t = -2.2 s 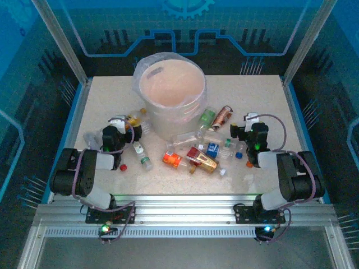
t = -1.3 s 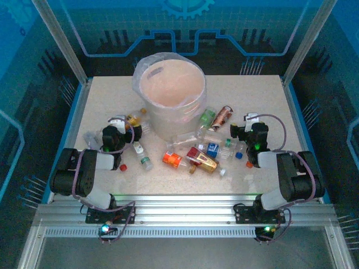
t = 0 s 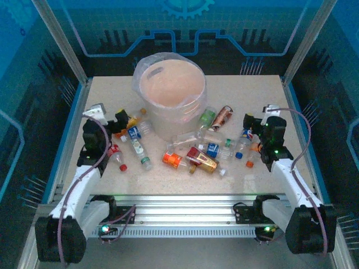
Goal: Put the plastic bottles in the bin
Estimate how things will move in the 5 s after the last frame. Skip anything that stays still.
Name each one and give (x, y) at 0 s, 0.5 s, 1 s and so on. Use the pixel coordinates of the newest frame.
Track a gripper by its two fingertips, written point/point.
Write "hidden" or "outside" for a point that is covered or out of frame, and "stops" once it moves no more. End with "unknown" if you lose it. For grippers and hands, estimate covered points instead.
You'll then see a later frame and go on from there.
clear bottle with white cap: hidden hidden (95, 146) (94, 147) (92, 147) (84, 141) (83, 117) (117, 84) (163, 56) (174, 64) (176, 82)
robot's left gripper: (100, 115)/(121, 110) (87, 146)/(104, 132) (88, 158)/(102, 143) (91, 160)/(101, 148) (90, 161)/(96, 151) (88, 155)/(93, 148) (79, 130)/(84, 123) (121, 80)/(129, 77) (164, 58)/(172, 59) (172, 70)/(179, 73) (171, 91)/(178, 94)
robot's right gripper: (250, 115)/(272, 118) (253, 121)/(275, 127) (254, 122)/(276, 127) (253, 122)/(275, 127) (252, 122)/(274, 127) (252, 122)/(274, 127) (252, 123)/(274, 128) (255, 122)/(277, 128) (256, 124)/(277, 132) stops

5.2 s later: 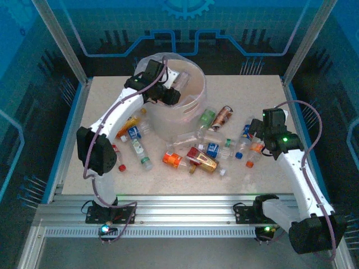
cola bottle with red cap: (111, 149) (111, 149) (111, 149) (111, 149) (111, 149) (111, 149) (111, 149) (111, 149) (107, 152) (107, 151) (99, 138)
robot's left gripper: (171, 95)/(177, 98) (169, 98)/(179, 103) (165, 89)/(182, 97) (143, 62)/(166, 69) (92, 105)/(115, 97) (97, 151)/(114, 137) (103, 158)/(118, 144) (103, 158)/(117, 144) (104, 160)/(115, 147) (104, 159)/(112, 150) (100, 146)/(106, 137)

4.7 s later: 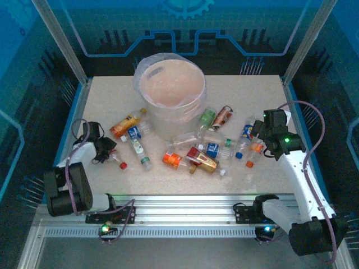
cola bottle with red cap: (107, 150) (94, 130) (95, 100) (127, 63) (167, 52) (176, 64) (177, 73) (178, 78) (178, 82) (178, 90) (177, 98)
robot's left gripper: (105, 155)/(112, 146) (94, 136)/(101, 126) (93, 101)/(101, 93) (129, 61)/(140, 57) (168, 51)/(180, 54) (174, 64)/(185, 67) (175, 75)/(185, 78) (175, 82)/(185, 84) (174, 83)/(187, 86) (172, 82)/(188, 86) (167, 73)/(186, 76)

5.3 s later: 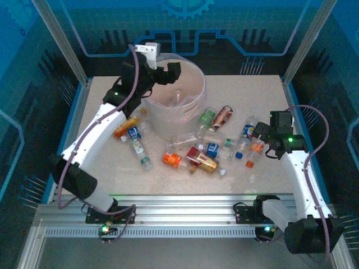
water bottle with green and white label: (141, 154) (141, 154) (141, 154) (141, 154) (141, 154) (141, 154) (139, 154) (138, 151) (136, 140) (137, 109) (138, 77)
robot's left gripper: (155, 62)/(177, 64) (124, 81)/(147, 78) (108, 124)/(129, 115) (117, 154)/(135, 144) (126, 153)/(143, 144) (126, 154)/(143, 144) (130, 153)/(142, 146) (132, 151)/(142, 145) (127, 140)/(136, 134) (116, 102)/(127, 97) (130, 63)/(142, 62)

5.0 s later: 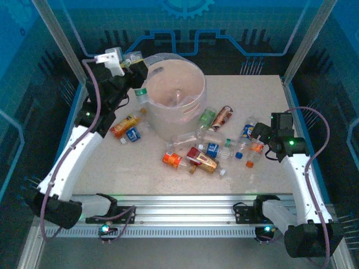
water bottle with green and white label: (138, 77) (165, 70) (176, 75) (174, 83) (173, 88) (171, 102) hidden hidden hidden hidden hidden
robot's left gripper: (131, 63)/(142, 61) (160, 48)/(171, 47) (177, 62)/(187, 64) (175, 72)/(184, 75) (174, 78)/(183, 81) (171, 81)/(185, 86) (165, 74)/(184, 80) (149, 82)/(169, 83) (146, 91)/(164, 88) stops
robot's right gripper: (259, 131)/(279, 141) (259, 131)/(279, 142) (259, 132)/(280, 143) (259, 132)/(279, 143) (258, 133)/(279, 143) (261, 141)/(281, 153) (255, 146)/(272, 157) (254, 145)/(269, 156) (252, 146)/(264, 155) (252, 148)/(263, 156) (252, 151)/(264, 159)

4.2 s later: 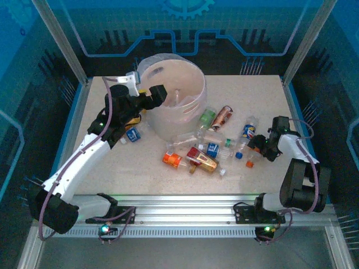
clear bottle with orange cap: (255, 151) (258, 153) (261, 154) (260, 146) (246, 123) (222, 115) (215, 112) (211, 114) (210, 115) (205, 108) (191, 80)
white bin with plastic liner: (171, 96) (171, 96) (171, 96) (172, 96) (177, 95) (184, 93) stops
light green bottle: (206, 120) (206, 120) (206, 120) (207, 120) (210, 119) (216, 118) (217, 118) hidden hidden hidden (217, 118)
brown drink can: (222, 118) (222, 118) (222, 118) (222, 118) (223, 118) hidden hidden (232, 120) (232, 120) (232, 120) hidden
robot's left gripper: (146, 91)/(164, 87) (147, 91)/(164, 87) (147, 91)/(164, 86) (147, 90)/(164, 86) (156, 90)/(171, 85) (195, 97)/(209, 102) (200, 96)/(212, 105) (198, 99)/(208, 111) (206, 100)/(213, 109) (209, 103)/(212, 107) (189, 70)/(196, 74)
robot's right gripper: (251, 147)/(263, 155) (252, 149)/(264, 157) (253, 153)/(263, 160) (256, 149)/(265, 154) (239, 121)/(249, 122) (214, 117)/(222, 112) (206, 114)/(214, 109) (203, 116)/(210, 110) (199, 121)/(206, 114) (199, 122)/(209, 112) (216, 118)/(238, 108)

